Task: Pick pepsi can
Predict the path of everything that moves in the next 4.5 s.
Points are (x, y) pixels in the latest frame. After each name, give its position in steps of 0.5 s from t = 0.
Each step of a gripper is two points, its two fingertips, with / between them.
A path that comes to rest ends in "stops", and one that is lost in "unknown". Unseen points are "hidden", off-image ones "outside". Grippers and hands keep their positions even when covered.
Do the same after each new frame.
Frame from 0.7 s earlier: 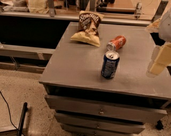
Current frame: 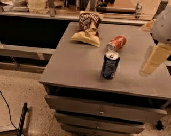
blue pepsi can: (110, 65) (110, 65) (110, 65) (110, 65) (110, 65) (110, 65) (110, 65) (110, 64) (111, 61) (112, 58)
robot gripper: (143, 75)/(139, 29) (124, 74)/(122, 32) (109, 75)/(109, 37) (105, 75)/(107, 41) (105, 75)/(108, 43) (106, 74)/(110, 44) (105, 73)/(108, 46) (104, 68)/(107, 52) (104, 63)/(107, 52) (105, 60)/(108, 49)

